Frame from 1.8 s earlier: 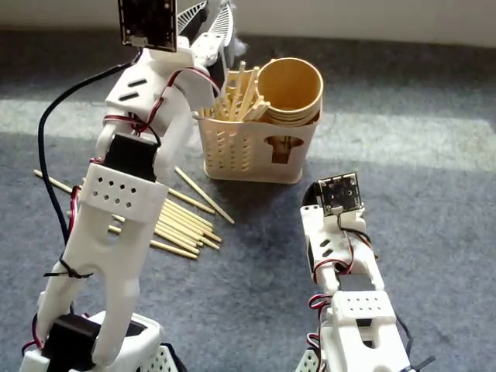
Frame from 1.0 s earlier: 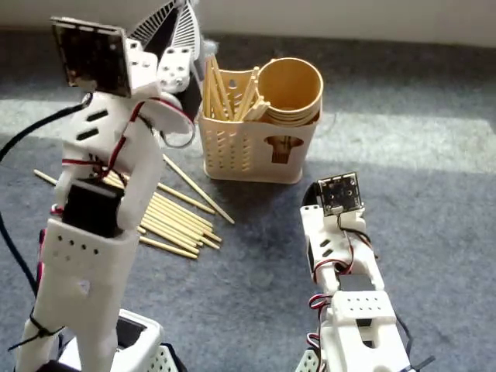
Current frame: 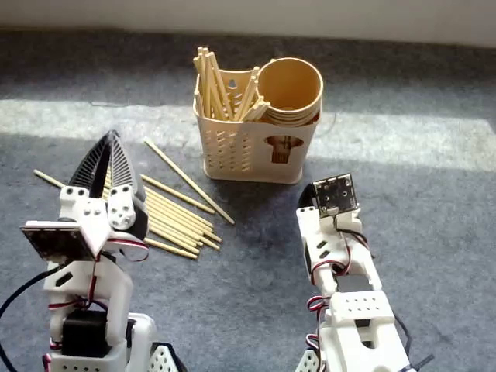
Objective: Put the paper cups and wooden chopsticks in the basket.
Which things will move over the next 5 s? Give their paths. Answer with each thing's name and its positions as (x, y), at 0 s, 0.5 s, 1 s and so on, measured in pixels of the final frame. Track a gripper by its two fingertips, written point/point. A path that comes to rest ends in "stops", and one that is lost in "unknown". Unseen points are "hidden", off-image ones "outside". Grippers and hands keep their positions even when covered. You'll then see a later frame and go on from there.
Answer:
left gripper: (110, 131)/(115, 131) (85, 165)/(91, 164) (88, 202)/(94, 202) (99, 256)/(106, 255) (102, 265)/(109, 263) stops
right gripper: (313, 184)/(319, 184) (313, 184)/(319, 184) (313, 185)/(319, 184) (312, 187)/(319, 185) (301, 211)/(308, 208) (277, 227)/(284, 223) (261, 227)/(270, 221) (244, 226)/(258, 217) (237, 226)/(254, 216) (227, 226)/(244, 214) (219, 225)/(235, 213)

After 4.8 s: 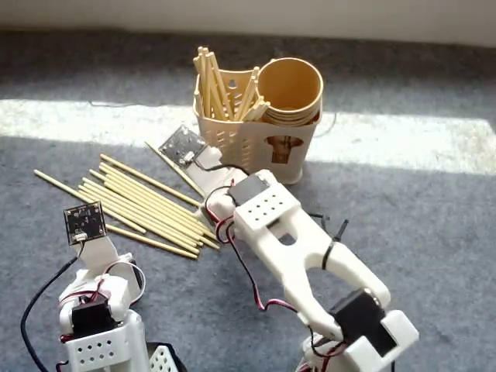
wooden chopstick: (190, 181) (189, 184) (188, 187) (188, 189) (203, 218) (219, 246) (231, 264) (236, 267) stops
right gripper: (219, 226)/(236, 213) (220, 223)/(233, 214) (221, 221)/(230, 214) (222, 219)/(228, 215) (240, 248)/(245, 243) (257, 276)/(262, 272) (269, 294)/(275, 289) (270, 298)/(282, 289) (265, 293)/(279, 282) (260, 287)/(274, 276) (253, 277)/(267, 266)

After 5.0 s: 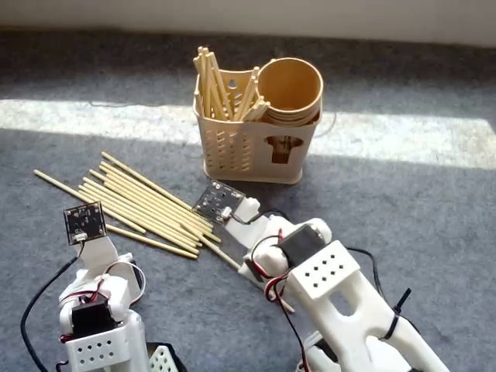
right gripper: (253, 277)/(267, 266) (251, 275)/(265, 264) (248, 273)/(262, 263) (246, 273)/(260, 263) (250, 280)/(264, 269) (259, 289)/(272, 279) (256, 286)/(269, 275) (234, 278)/(248, 264) (232, 280)/(245, 266) (234, 279)/(246, 266) (239, 275)/(246, 267)

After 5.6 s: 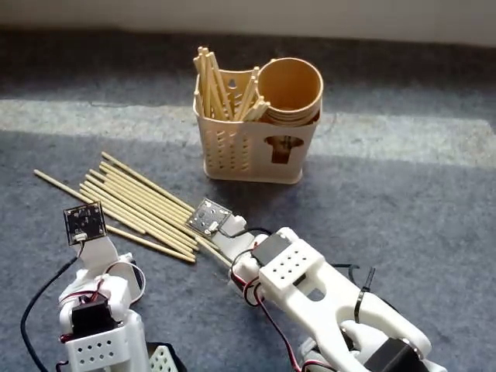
wooden chopstick: (234, 266) (242, 262) (239, 223) (236, 184) (242, 147) (246, 115) (225, 90) (221, 66) (240, 58) (243, 73) (246, 85)
right gripper: (245, 278)/(250, 273) (239, 265)/(246, 260) (236, 225)/(243, 220) (232, 186)/(241, 181) (236, 146)/(247, 142) (238, 110)/(251, 107) (217, 86)/(229, 82) (214, 62)/(225, 58) (233, 54)/(244, 50) (237, 72)/(247, 69) (239, 83)/(250, 81)

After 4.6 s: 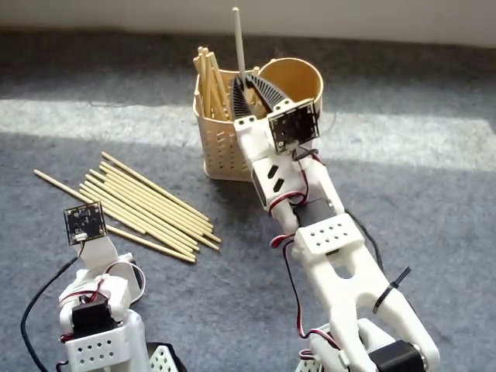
wooden chopstick: (243, 77) (246, 87) (246, 101) (245, 115) (245, 124) stops
left gripper: (102, 265)/(109, 263) (102, 265)/(109, 263) (102, 265)/(109, 263) (102, 265)/(109, 263) (102, 265)/(109, 263) (102, 265)/(109, 263) (102, 265)/(109, 263) (102, 265)/(109, 263) (102, 265)/(109, 263) (100, 259)/(107, 258) (97, 250)/(103, 249)
right gripper: (237, 77)/(247, 74) (239, 84)/(250, 82) (245, 104)/(259, 99) (250, 124)/(268, 115) (254, 143)/(271, 133) (254, 161)/(268, 154) (255, 178)/(264, 174) (256, 190)/(262, 188) (256, 193)/(262, 191) (256, 196)/(262, 194) (256, 198)/(262, 196)

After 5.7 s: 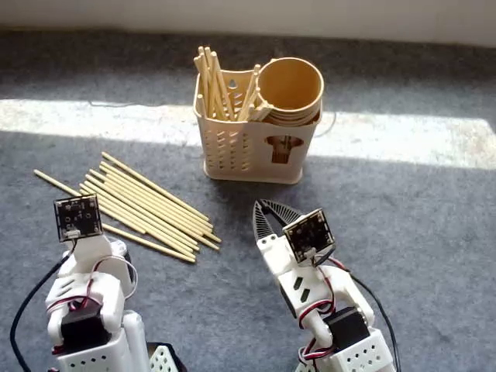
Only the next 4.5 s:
wooden chopstick: (133, 237) (133, 237) (133, 237) (133, 237) (133, 237) (132, 237) (133, 240) (140, 248) (145, 253) (146, 253)
left gripper: (91, 237)/(98, 236) (79, 233)/(87, 232) (71, 237)/(86, 232) (67, 242)/(93, 230) (63, 232)/(92, 216) (63, 221)/(94, 204) (64, 221)/(95, 202) (70, 232)/(102, 213) (70, 238)/(99, 220) (65, 241)/(93, 225)

